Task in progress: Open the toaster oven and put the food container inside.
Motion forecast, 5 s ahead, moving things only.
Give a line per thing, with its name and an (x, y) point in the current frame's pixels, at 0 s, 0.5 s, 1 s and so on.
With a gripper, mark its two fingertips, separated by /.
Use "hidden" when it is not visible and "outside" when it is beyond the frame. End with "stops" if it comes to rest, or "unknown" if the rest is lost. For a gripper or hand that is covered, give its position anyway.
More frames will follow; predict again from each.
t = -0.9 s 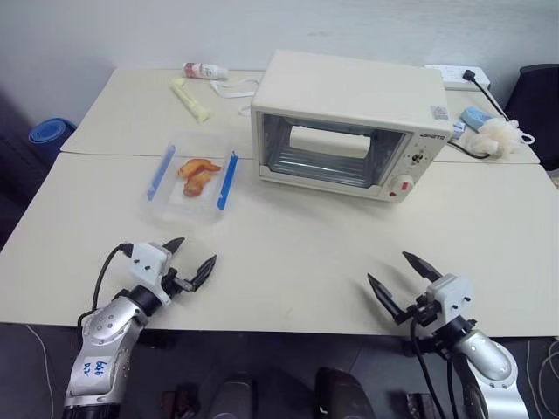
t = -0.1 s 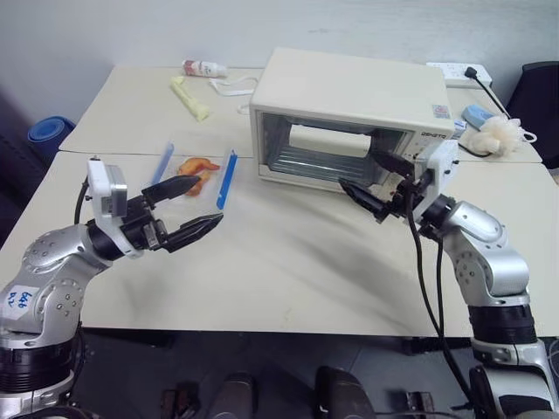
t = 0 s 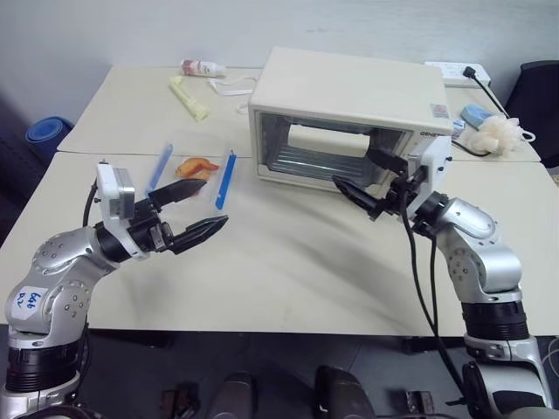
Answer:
clear food container with blue clips: (192, 177) (192, 177) (192, 177) (192, 177) (192, 177) (192, 177) (192, 177) (192, 177) (183, 184) (206, 184) (271, 189)
glass toaster oven door: (330, 152) (321, 178) (321, 181) (315, 210) (315, 213) stops
left gripper: (207, 181)/(229, 216) (201, 171)/(221, 198) (247, 149)/(250, 152) (254, 199)/(256, 203) (195, 215)/(211, 216) (137, 232)/(167, 229) (130, 223)/(160, 215) (182, 195)/(185, 200) (155, 196)/(158, 200) (165, 177)/(166, 183) (226, 165)/(227, 172)
right gripper: (366, 151)/(332, 176) (336, 195)/(317, 232) (337, 195)/(319, 236) (409, 253)/(381, 286) (385, 234)/(363, 275) (362, 214)/(345, 263) (351, 202)/(336, 253) (365, 206)/(345, 251) (370, 223)/(351, 267) (382, 233)/(362, 275) (410, 237)/(383, 277)

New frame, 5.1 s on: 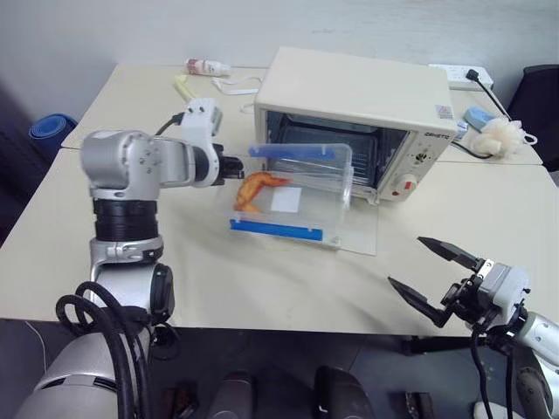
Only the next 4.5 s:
clear food container with blue clips: (287, 192) (312, 198) (307, 198) (317, 182) (324, 161) (323, 153) (321, 144) stops
glass toaster oven door: (314, 217) (314, 217) (314, 217) (314, 217) (314, 217) (314, 217) (314, 217) (318, 194) (322, 164) (324, 147)
left gripper: (242, 165)/(244, 172) (272, 160)/(272, 166) (253, 143)/(254, 149) (268, 173)/(269, 178) (282, 190)/(285, 194) (253, 190)/(259, 196) (224, 189)/(233, 199) (202, 196)/(214, 221) (188, 190)/(206, 220) (174, 198)/(196, 231)
right gripper: (418, 237)/(388, 278) (418, 240)/(383, 276) (404, 237)/(373, 274) (363, 225)/(349, 243) (331, 203)/(329, 206) (340, 206)/(338, 209) (348, 209)/(348, 213) (378, 204)/(376, 209) (386, 178)/(381, 186) (391, 184)/(380, 202)

